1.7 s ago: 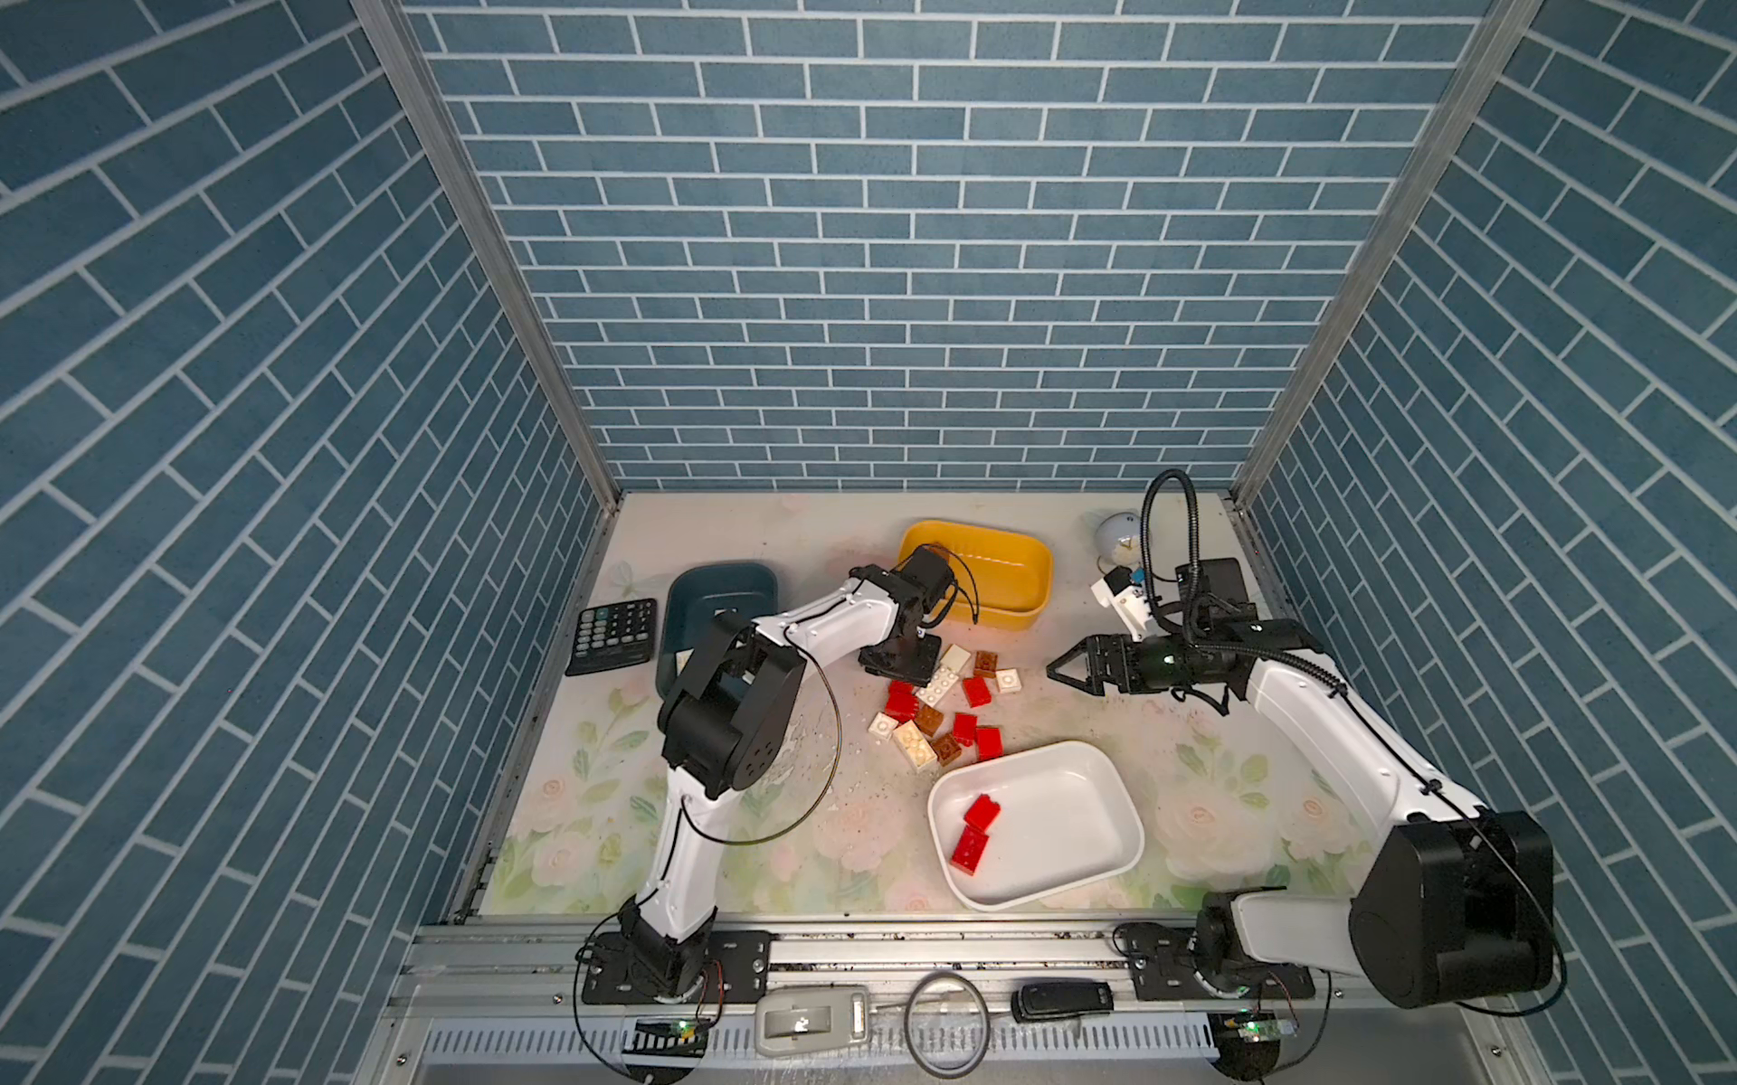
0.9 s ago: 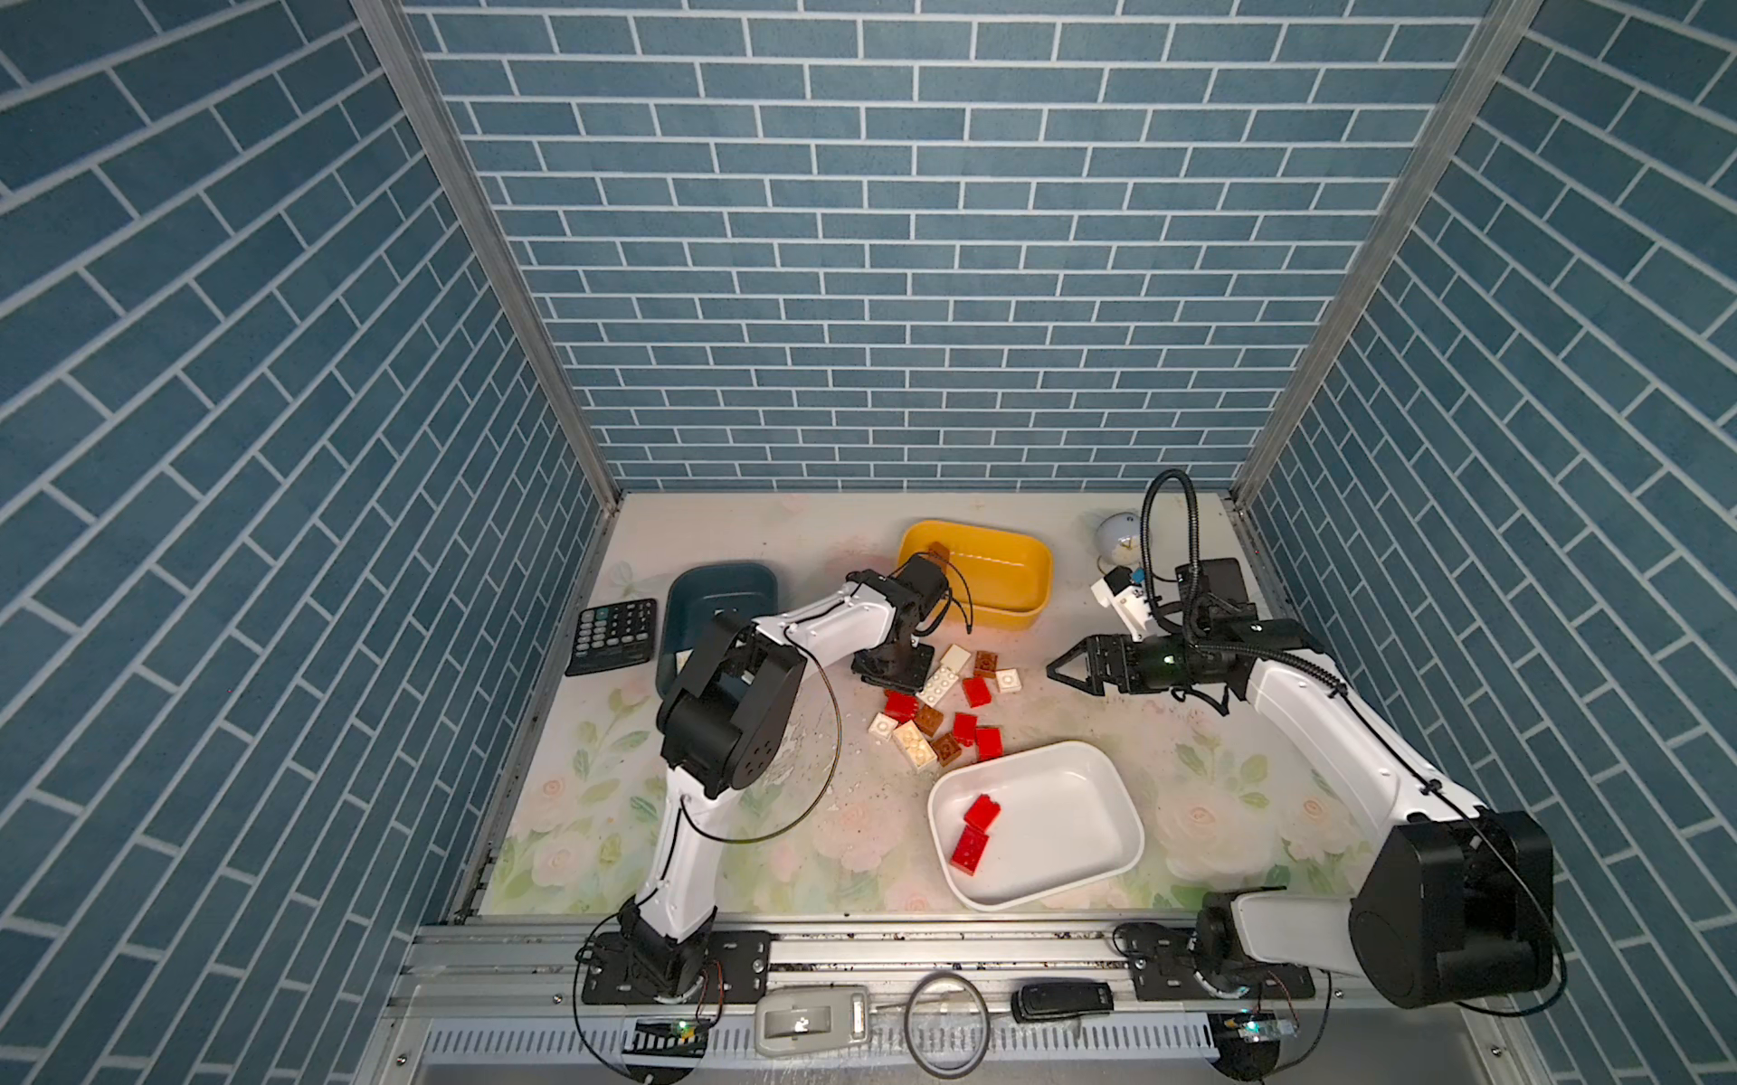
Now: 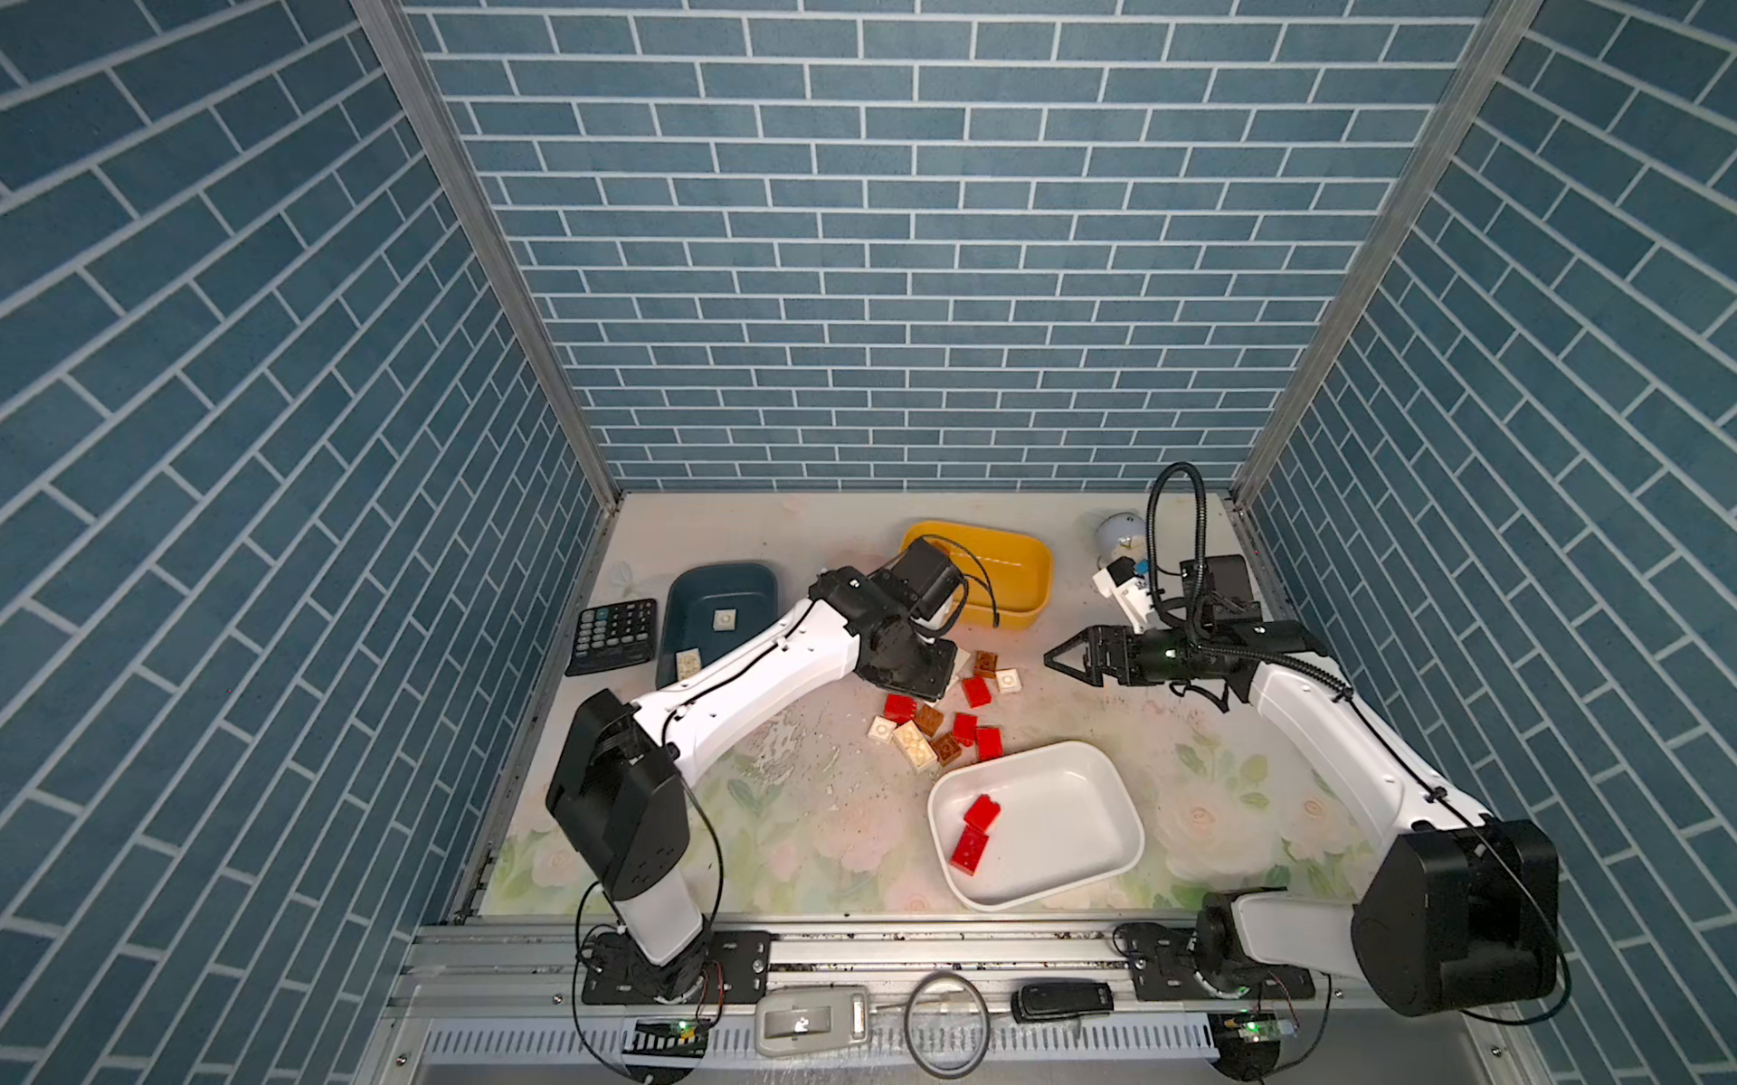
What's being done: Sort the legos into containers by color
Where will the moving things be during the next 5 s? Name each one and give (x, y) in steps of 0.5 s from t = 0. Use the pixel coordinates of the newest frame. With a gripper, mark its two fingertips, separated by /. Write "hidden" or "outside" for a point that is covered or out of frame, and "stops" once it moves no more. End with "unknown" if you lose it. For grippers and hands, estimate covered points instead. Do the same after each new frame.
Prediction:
red lego brick: (898, 708) hidden hidden (898, 708) (895, 710) (873, 701) (860, 694) (860, 694) (860, 696) hidden hidden
robot's left gripper: (920, 682)/(942, 687) (967, 787)/(992, 794) (937, 760)/(984, 774) (873, 686)/(917, 696) (875, 697)/(915, 708) (844, 682)/(884, 693) (859, 663)/(890, 688) (865, 673)/(876, 705) (860, 682)/(866, 708) (864, 682)/(870, 700) (958, 746)/(972, 767)

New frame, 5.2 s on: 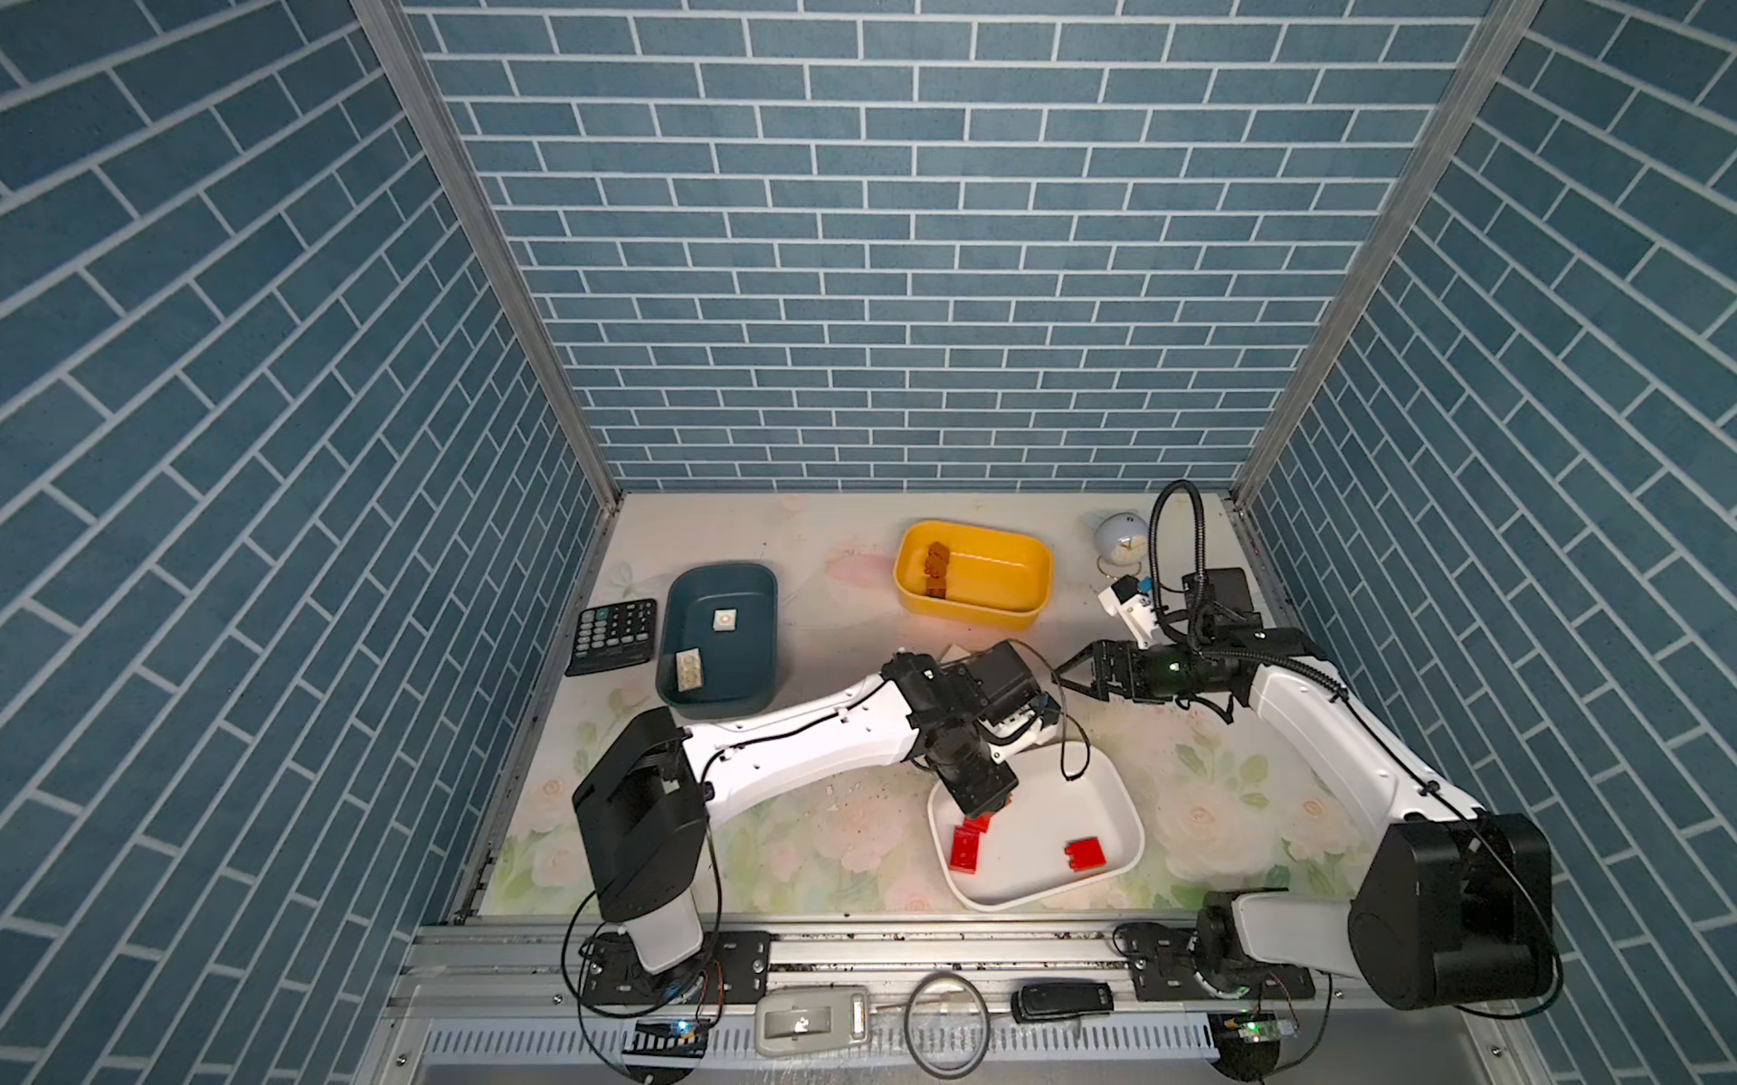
small white lego brick: hidden hidden (882, 727) hidden hidden hidden hidden hidden (711, 656) stops
robot's left gripper: (983, 784)/(998, 805) (940, 736)/(976, 781) (849, 688)/(886, 721) (847, 713)/(882, 740) (855, 720)/(890, 744) (858, 714)/(889, 731) (861, 715)/(879, 725) (761, 634)/(782, 640) (693, 635)/(726, 642) (743, 625)/(792, 634) (872, 704)/(919, 708)

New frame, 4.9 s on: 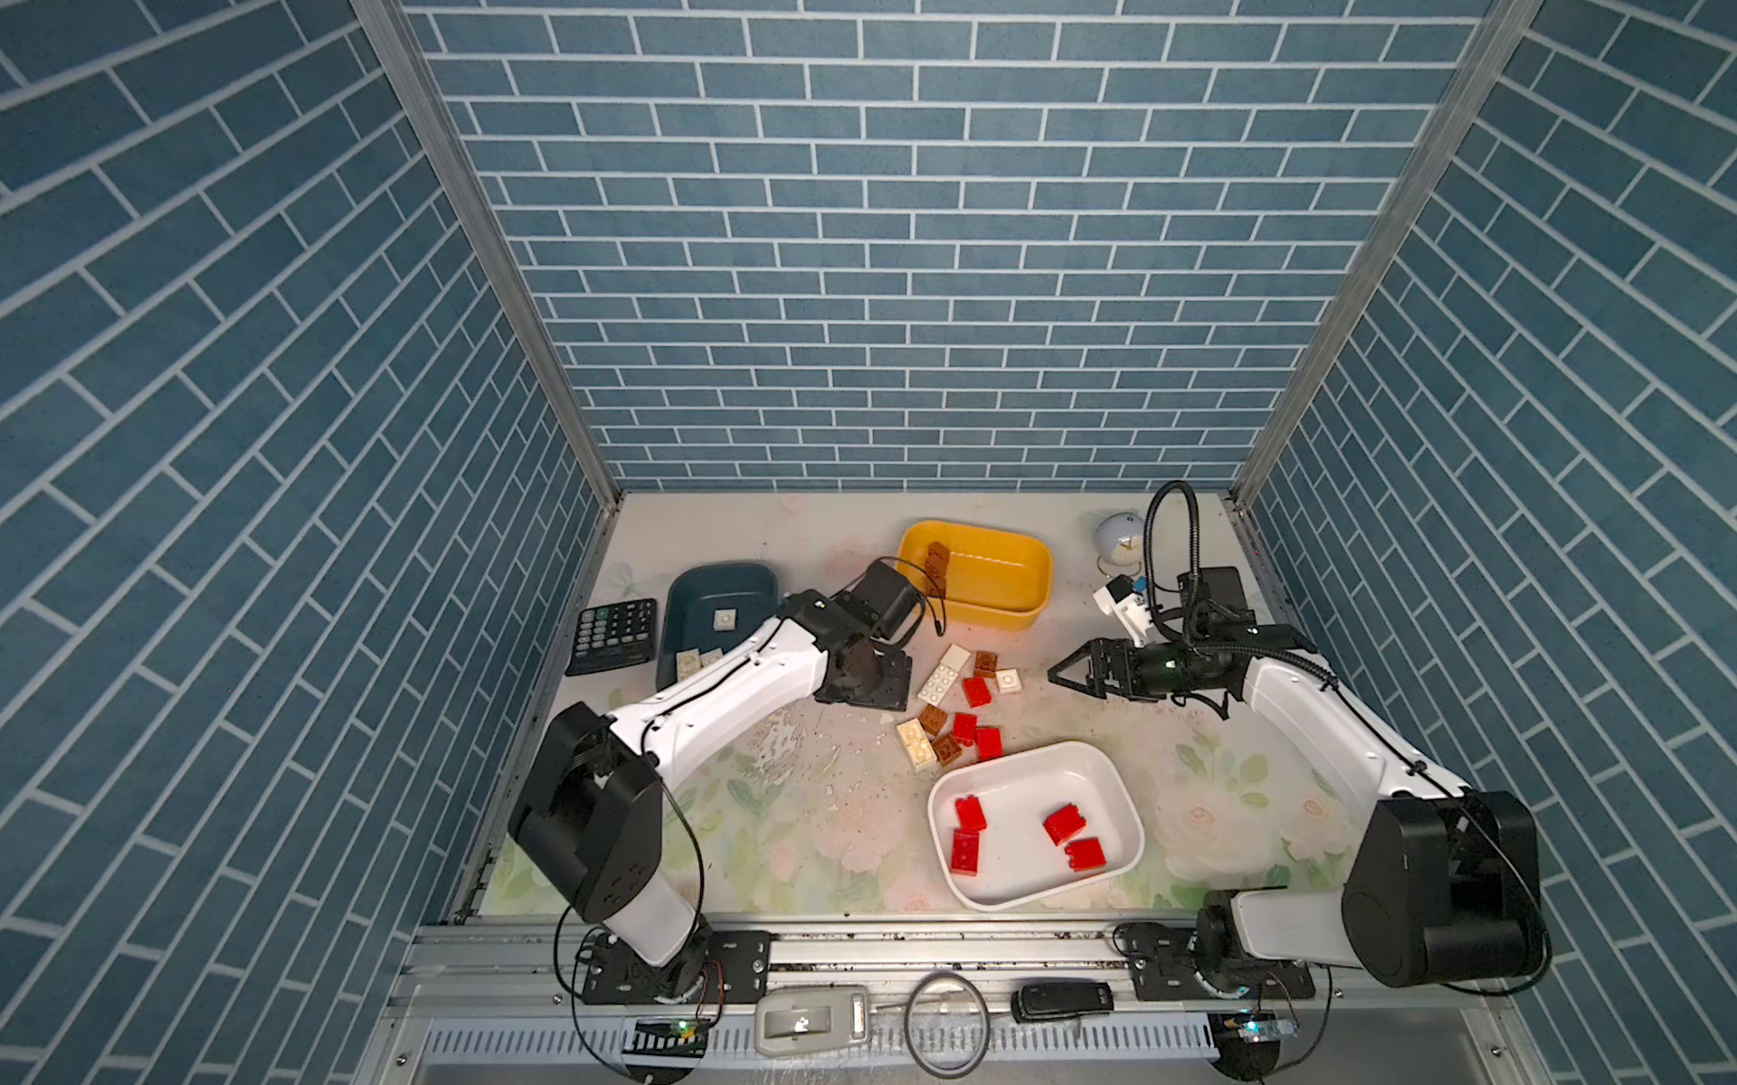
long white lego brick: (917, 743) (917, 743) (914, 748) (904, 751) (857, 712) (798, 654) (695, 624) (695, 624) hidden hidden hidden
robot's left gripper: (849, 689)/(897, 694) (900, 738)/(935, 737) (899, 740)/(927, 738) (891, 744)/(914, 744) (868, 724)/(890, 726) (737, 618)/(760, 618) (690, 606)/(712, 607) (683, 594)/(738, 593) (767, 654)/(826, 653) (805, 694)/(867, 687) (805, 695)/(863, 686)
robot's right gripper: (1051, 675)/(1087, 681) (1051, 675)/(1087, 681) (1051, 680)/(1086, 686) (1051, 681)/(1086, 687) (1051, 681)/(1086, 686) (1050, 674)/(1083, 680) (1038, 669)/(1071, 674) (1036, 671)/(1070, 675) (1034, 668)/(1070, 672) (1007, 657)/(1057, 670) (957, 616)/(1012, 645)

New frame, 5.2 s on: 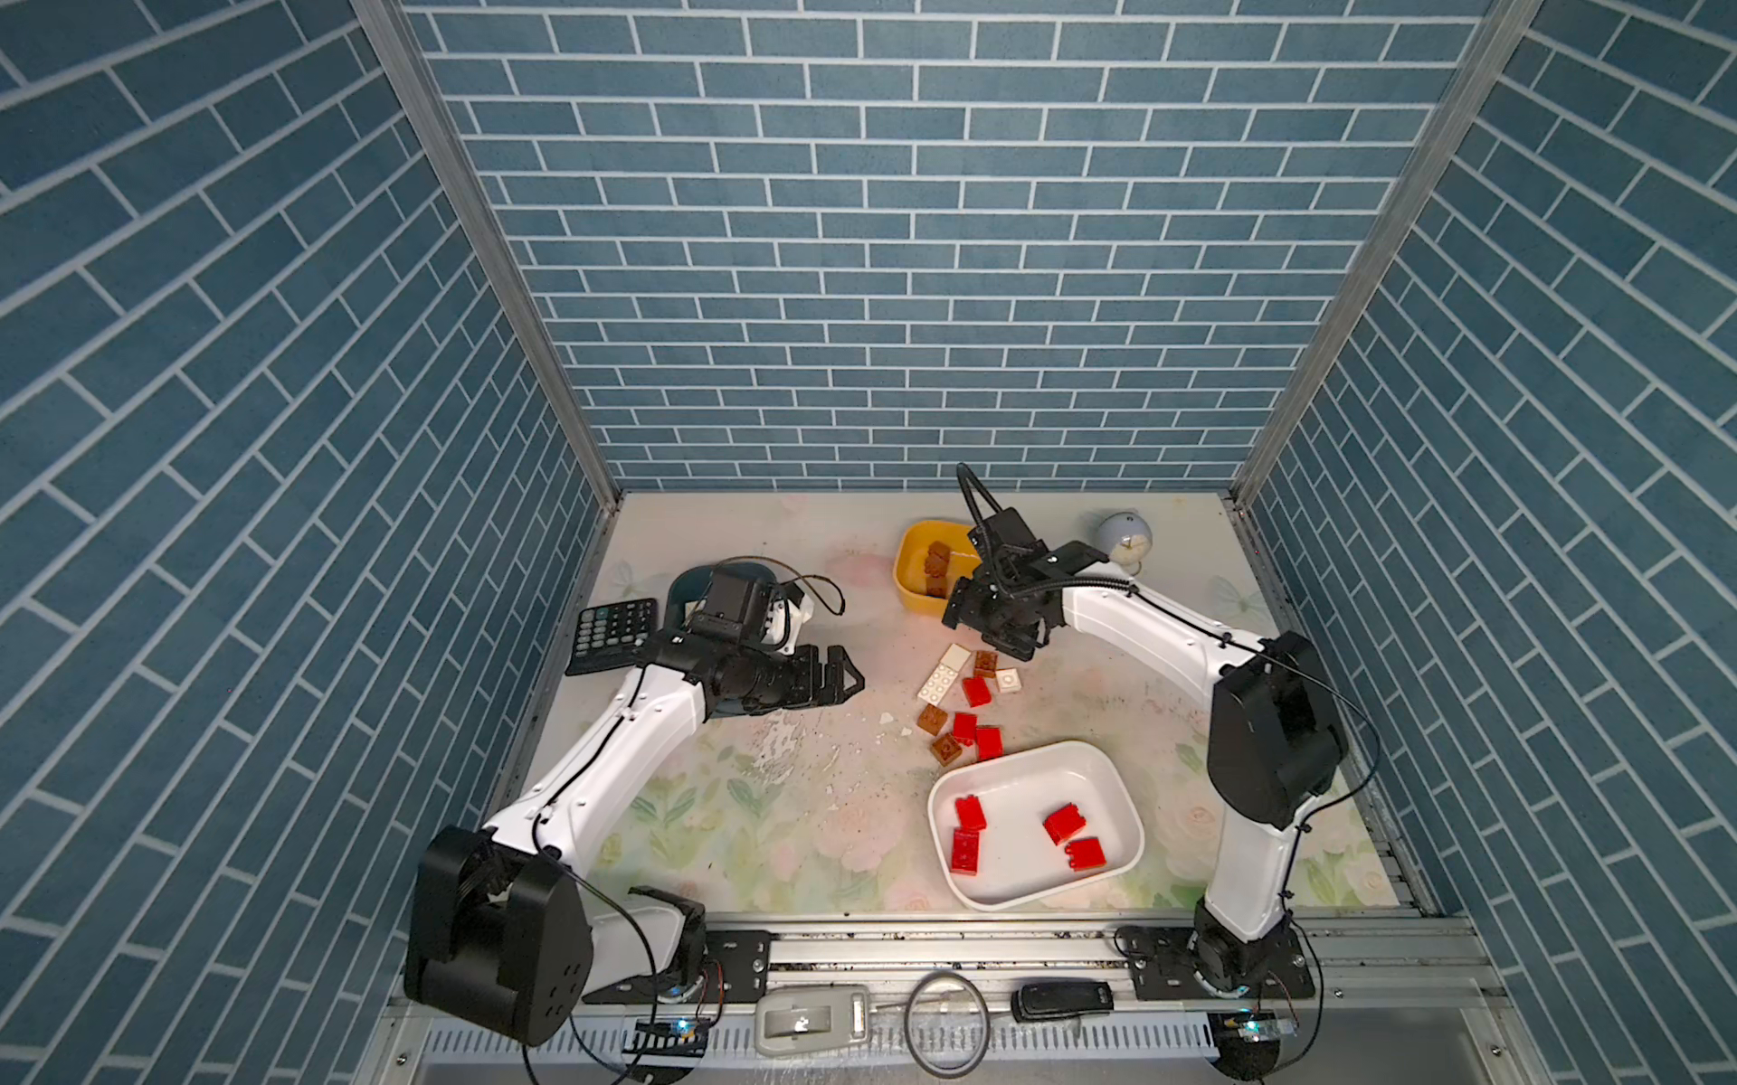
white lego brick: (955, 659) (955, 659) (955, 659) (953, 662) (890, 632) (779, 624) (752, 632) (757, 646) stops
robot's left gripper: (805, 693)/(862, 684) (795, 700)/(852, 690) (793, 701)/(850, 692) (787, 701)/(845, 693) (734, 708)/(792, 688) (687, 737)/(744, 700) stops
robot's right gripper: (947, 621)/(996, 645) (940, 639)/(970, 653) (941, 656)/(968, 667) (947, 657)/(966, 663) (877, 623)/(897, 626) (767, 614)/(785, 616) (731, 612)/(756, 615) (797, 629)/(836, 631) (916, 665)/(965, 678) (921, 683)/(958, 694) (929, 687)/(948, 692)

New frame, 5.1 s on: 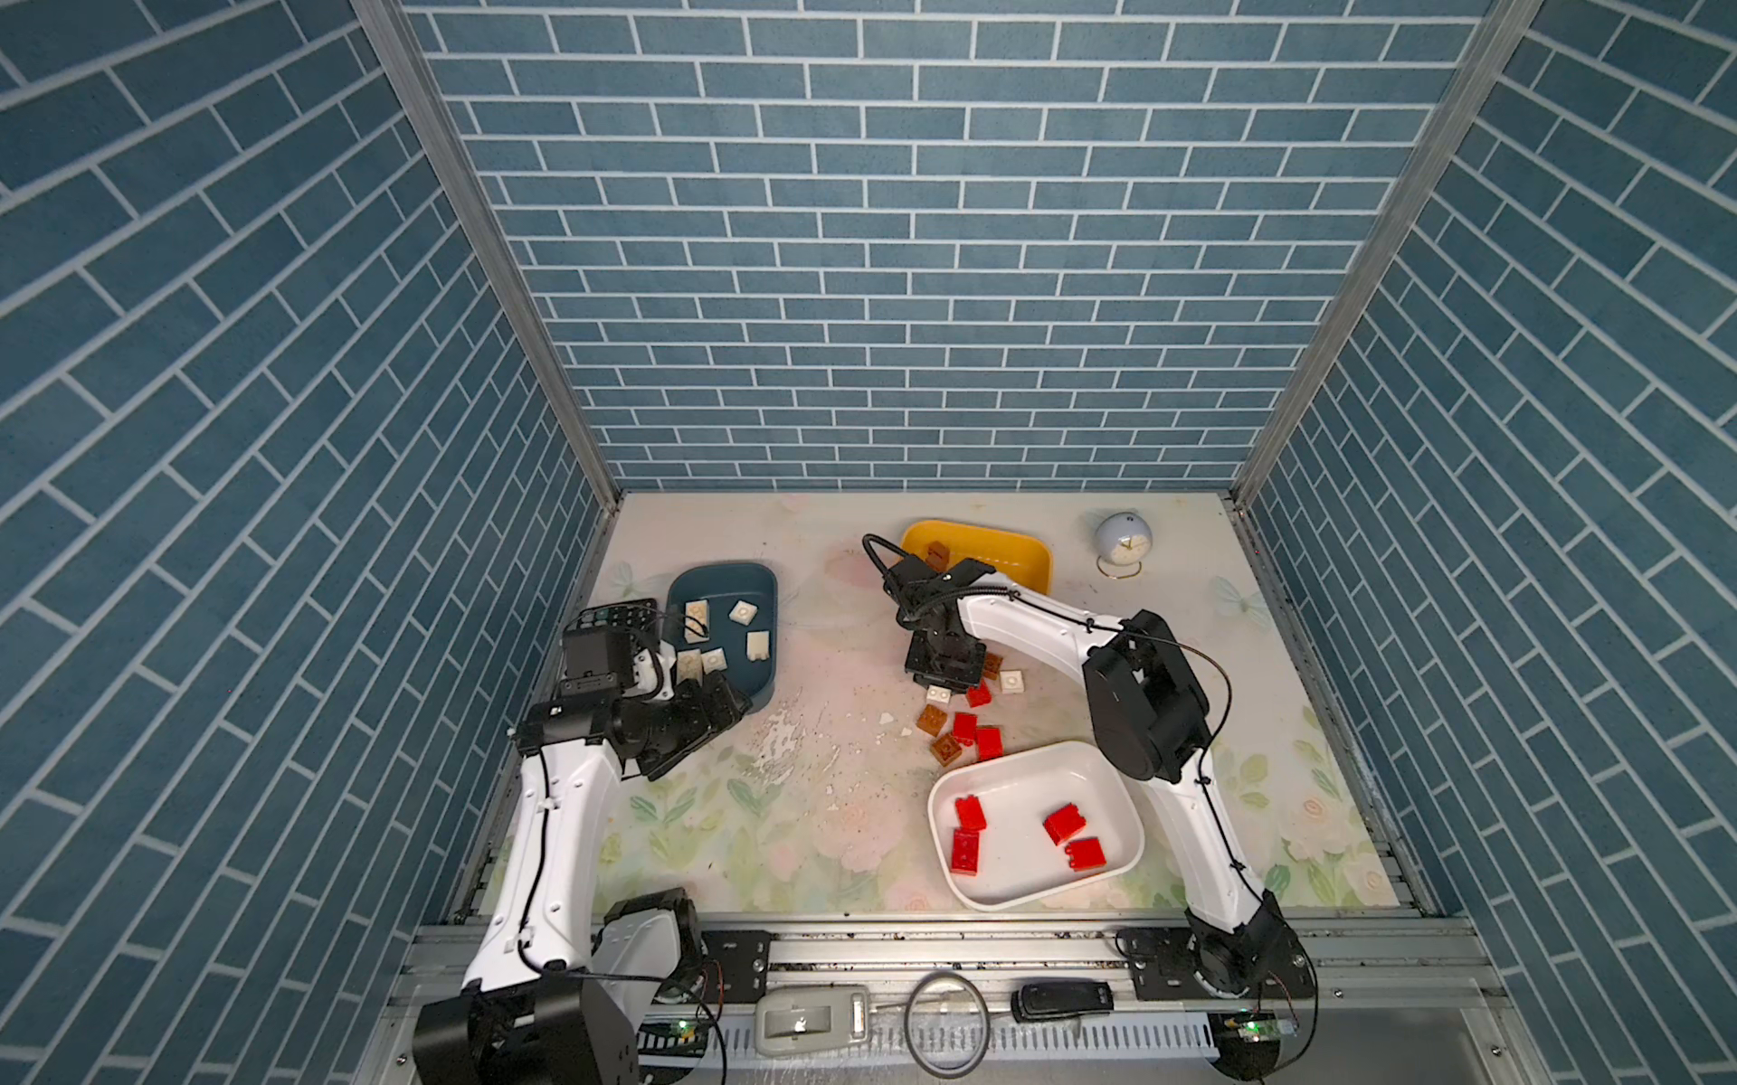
long white lego brick: (939, 689) (868, 632) (752, 605) (740, 655) (738, 665) (738, 665) (738, 665) (738, 665) hidden hidden hidden
robot's left gripper: (697, 741)/(750, 703) (683, 740)/(739, 702) (669, 740)/(729, 700) (673, 738)/(731, 697) (691, 733)/(743, 691) (696, 736)/(747, 695) (697, 738)/(748, 696) (711, 731)/(761, 691) (742, 705)/(788, 667) (748, 687)/(791, 649) (751, 686)/(793, 647)
robot's right gripper: (931, 684)/(951, 689) (852, 626)/(871, 629) (737, 609)/(754, 611) (733, 629)/(768, 633) (874, 644)/(917, 642) (929, 721)/(965, 700) (921, 734)/(942, 716) (927, 704)/(943, 691) (955, 557)/(974, 550) (956, 568)/(986, 558) (975, 617)/(1017, 610)

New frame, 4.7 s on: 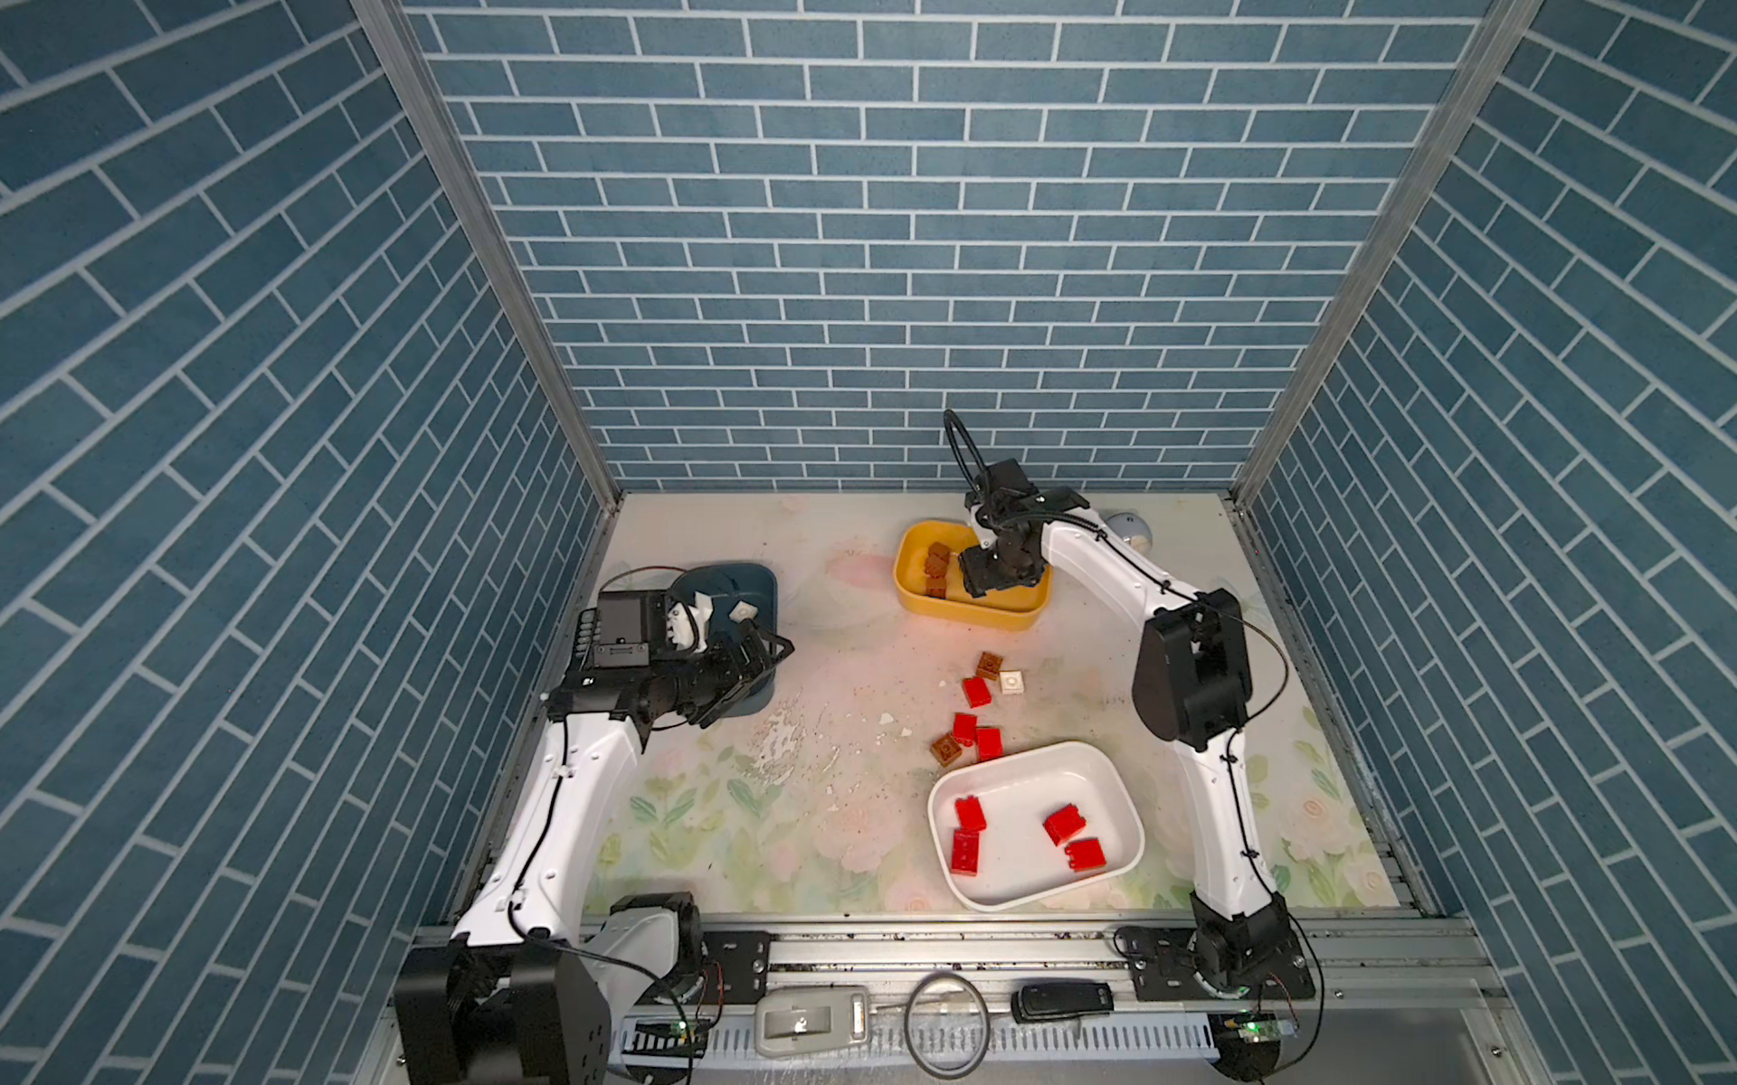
brown lego brick: (988, 665) (988, 665) (988, 665) (988, 665) (988, 665) (988, 663) hidden hidden (961, 589) hidden hidden
robot's right gripper: (964, 586)/(1000, 576) (977, 658)/(1018, 650) (970, 672)/(1008, 667) (956, 664)/(994, 659) (967, 665)/(990, 661) (972, 662)/(991, 658) (968, 563)/(988, 561) (948, 569)/(981, 566) (977, 620)/(1018, 616) (962, 677)/(994, 671) (965, 693)/(990, 687)

